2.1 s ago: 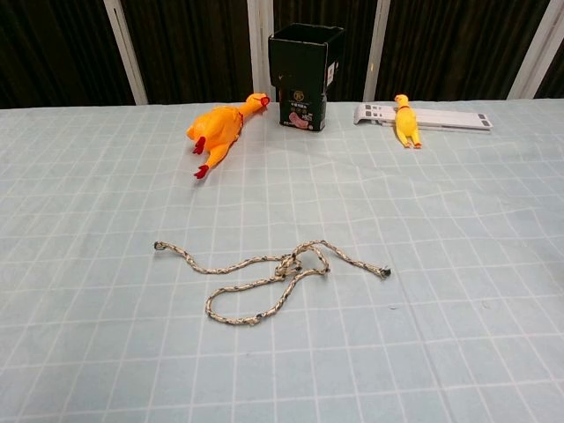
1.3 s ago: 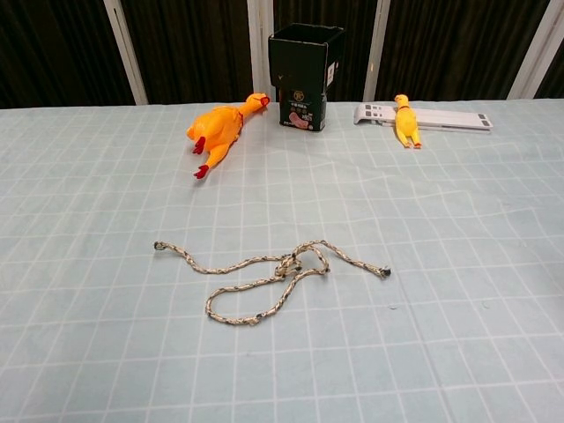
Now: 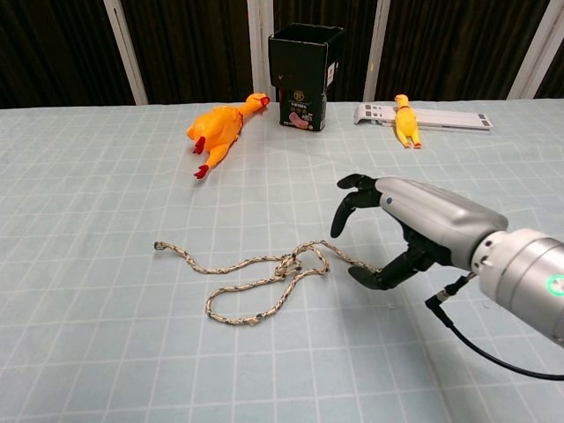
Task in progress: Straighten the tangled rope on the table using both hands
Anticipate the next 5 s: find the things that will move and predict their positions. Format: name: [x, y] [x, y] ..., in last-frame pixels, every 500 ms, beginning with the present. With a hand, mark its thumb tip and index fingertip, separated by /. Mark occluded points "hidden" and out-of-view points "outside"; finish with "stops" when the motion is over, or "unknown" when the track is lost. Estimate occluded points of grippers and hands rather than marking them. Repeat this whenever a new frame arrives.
braided beige rope: [274, 275] [274, 275] [274, 275] [274, 275] [274, 276] [274, 276] [276, 275] [284, 268] [291, 266] [296, 264] [299, 264]
left robot hand: outside outside outside outside outside outside outside outside outside [125, 243]/[149, 212] [161, 257]/[177, 235]
right robot hand: [351, 271]/[335, 235] [347, 268]/[337, 237] [360, 274]/[353, 251] [359, 276]/[355, 259] [360, 273]/[357, 263] [360, 273]/[358, 266] [363, 267]/[362, 260] [381, 222]/[379, 215] [393, 211]/[392, 204] [402, 207]/[401, 201] [406, 210]/[405, 203]

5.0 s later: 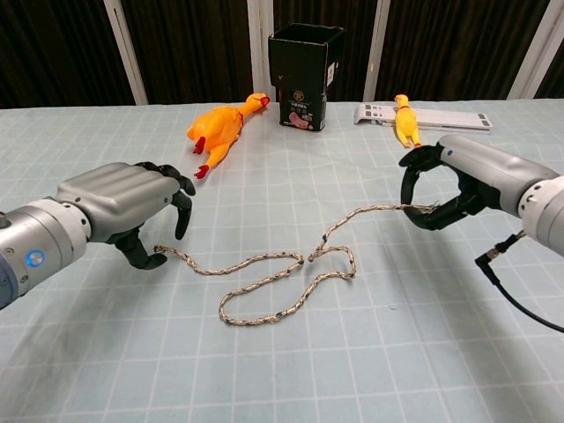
braided beige rope: [299, 264] [300, 264] [300, 264] [300, 264] [302, 265] [304, 263] [292, 246] [284, 210] [280, 200] [271, 197] [267, 213]
left robot hand: [164, 258]/[179, 237] [185, 266]/[197, 248] [189, 271]/[199, 255] [192, 272]/[199, 261] [188, 272]/[195, 265] [187, 262]/[193, 256] [145, 211]/[151, 205] [0, 141]/[5, 131] outside outside outside
right robot hand: [406, 210]/[405, 203] [410, 211]/[409, 204] [412, 211]/[411, 204] [413, 212]/[413, 206] [416, 214]/[416, 208] [421, 212]/[420, 205] [455, 189]/[453, 182] [520, 159]/[518, 152] [552, 172]/[550, 164] [562, 190]/[562, 182] [562, 210]/[562, 203]

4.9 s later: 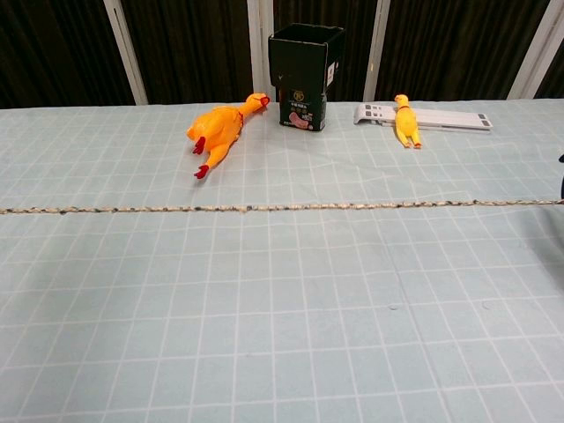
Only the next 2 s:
braided beige rope: [267, 208] [267, 233] [267, 246] [268, 257] [268, 257]
right robot hand: [562, 205]/[562, 198] [562, 227]/[562, 219] [562, 239]/[561, 232] [562, 247]/[552, 187] outside

